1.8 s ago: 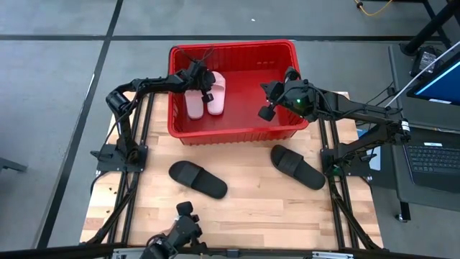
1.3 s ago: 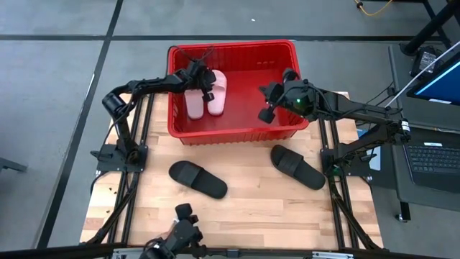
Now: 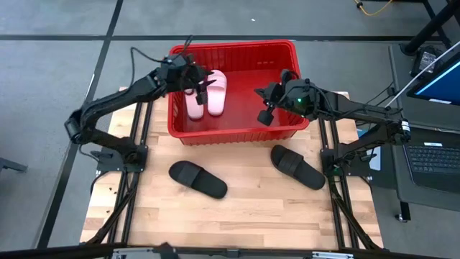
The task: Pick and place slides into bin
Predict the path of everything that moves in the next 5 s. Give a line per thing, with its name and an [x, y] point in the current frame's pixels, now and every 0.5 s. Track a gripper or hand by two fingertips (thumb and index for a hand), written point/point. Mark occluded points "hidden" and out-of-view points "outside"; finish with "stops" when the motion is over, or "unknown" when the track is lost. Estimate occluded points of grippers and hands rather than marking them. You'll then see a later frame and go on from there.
left gripper: [214, 73]/[217, 81] [213, 92]/[213, 99] [219, 104]/[218, 107] [218, 114]/[218, 116] [215, 132]/[215, 134] [218, 147]/[218, 148] [222, 151]/[222, 153] stops
right gripper: [254, 89]/[254, 91] [254, 90]/[254, 91] [252, 99]/[252, 100] [256, 114]/[256, 116] [275, 137]/[275, 138] [294, 159]/[294, 161] [298, 168]/[299, 171] [297, 167]/[297, 173] [294, 166]/[295, 172] [291, 163]/[292, 170] [288, 160]/[289, 167]

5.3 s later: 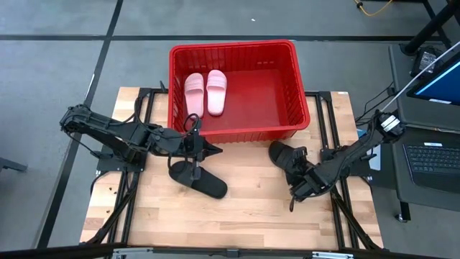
black slide sandal: [294, 165] [294, 165] [293, 163] [291, 163] [286, 171] [277, 176] [271, 163] [268, 132] [263, 106] [253, 89] [245, 77]
left gripper: [224, 150]/[224, 151] [223, 150]/[223, 151] [222, 150]/[222, 152] [221, 150]/[221, 152] [220, 151]/[220, 152] [220, 151]/[220, 153] [222, 148]/[222, 150] [223, 141]/[223, 142] [219, 124]/[219, 126] [213, 104]/[213, 106] [208, 87]/[208, 89]
right gripper: [287, 158]/[287, 165] [287, 159]/[287, 164] [287, 158]/[286, 161] [285, 158]/[285, 160] [281, 165]/[280, 167] [272, 170]/[271, 172] [268, 156]/[267, 158] [267, 126]/[266, 128] [261, 100]/[260, 102] [250, 83]/[248, 85] [240, 71]/[239, 72]

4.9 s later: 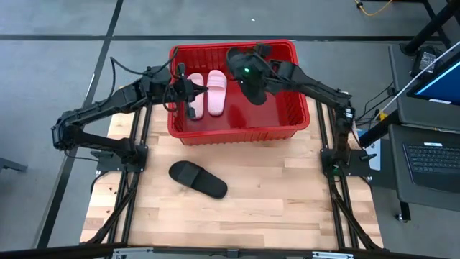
black slide sandal: [246, 76] [244, 81] [241, 85] [241, 86] [241, 86] [240, 89] [239, 90] stops
left gripper: [208, 88]/[208, 89] [207, 86]/[207, 87] [205, 83]/[205, 85] [205, 83]/[205, 85] [205, 85]/[205, 86] [204, 87]/[204, 88] [204, 88]/[204, 89] [204, 88]/[204, 89] [205, 88]/[205, 89] [210, 104]/[210, 106] [214, 121]/[214, 122]
right gripper: [241, 70]/[239, 71] [239, 74]/[238, 76] [238, 78]/[236, 80] [239, 80]/[238, 81] [239, 80]/[238, 81] [239, 82]/[237, 84] [239, 83]/[237, 85] [240, 82]/[236, 85] [240, 81]/[234, 85] [252, 81]/[247, 86] [263, 81]/[259, 86]
hand on the right: outside outside [255, 246]/[268, 236] [253, 238]/[266, 229] [250, 234]/[263, 224] [249, 235]/[263, 225] [250, 237]/[263, 227] [252, 242]/[266, 231] [254, 246]/[268, 235] outside outside

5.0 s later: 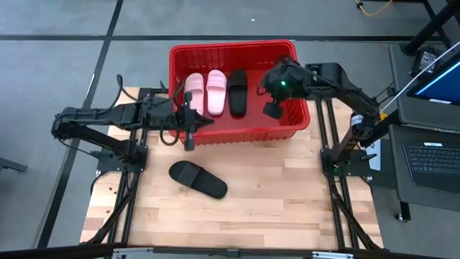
left gripper: [214, 121]/[214, 122] [202, 139]/[202, 140] [190, 157]/[190, 159] [175, 172]/[175, 174] [175, 173]/[172, 176] [178, 173]/[172, 176] [180, 173]/[175, 175] [183, 173]/[178, 176] [185, 175]/[181, 177] stops
right gripper: [263, 81]/[259, 86] [248, 116]/[246, 120] [234, 150]/[233, 153] [223, 163]/[223, 165] stops

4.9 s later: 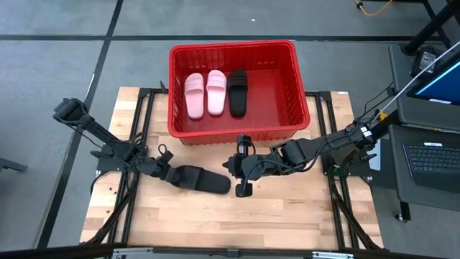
black slide sandal: [201, 179] [201, 179] [204, 178] [207, 176] [211, 173] [217, 164] [223, 159] [224, 156] [224, 158] stops
left gripper: [185, 177]/[183, 179] [185, 177]/[183, 179] [188, 176]/[186, 179] [190, 176]/[189, 178] [194, 174]/[193, 177] [199, 168]/[198, 170] [206, 162]/[205, 164] [208, 158]/[207, 160] [208, 158]/[208, 160] [208, 158]/[208, 161] [208, 156]/[206, 165]
right gripper: [222, 164]/[222, 165] [222, 164]/[222, 165] [222, 163]/[222, 165] [223, 162]/[223, 164] [224, 162]/[224, 165] [231, 165]/[231, 173] [231, 158]/[233, 168] [229, 154]/[231, 164] [221, 154]/[223, 163] [218, 157]/[218, 160] [218, 159]/[218, 161]

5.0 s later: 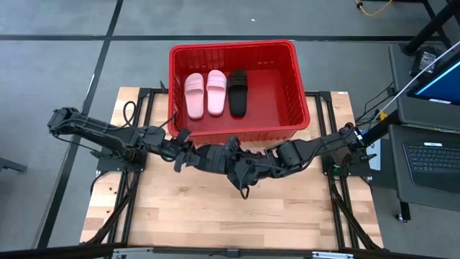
black slide sandal: [224, 160] [230, 152] [231, 142] [248, 107] [257, 85] [260, 82] [262, 84] [262, 84] [261, 85] stops
left gripper: [208, 156]/[206, 165] [206, 145]/[205, 153] [196, 125]/[195, 132] [191, 112]/[191, 115] [189, 105]/[189, 106] [187, 101]/[188, 102] [186, 95]/[187, 97] [187, 92]/[188, 93] [191, 94]/[192, 95] [195, 95]/[196, 97] [196, 97]/[197, 98]
right gripper: [218, 159]/[218, 161] [225, 150]/[224, 152] [226, 138]/[225, 140] [243, 101]/[242, 103] [255, 78]/[253, 80] [259, 75]/[257, 77] [261, 77]/[259, 79] [262, 78]/[260, 79] [261, 79]/[259, 80] stops
hand on the right: outside outside outside outside outside [286, 250]/[298, 240] [286, 243]/[298, 232] [285, 236]/[297, 225] [283, 232]/[295, 221] stops

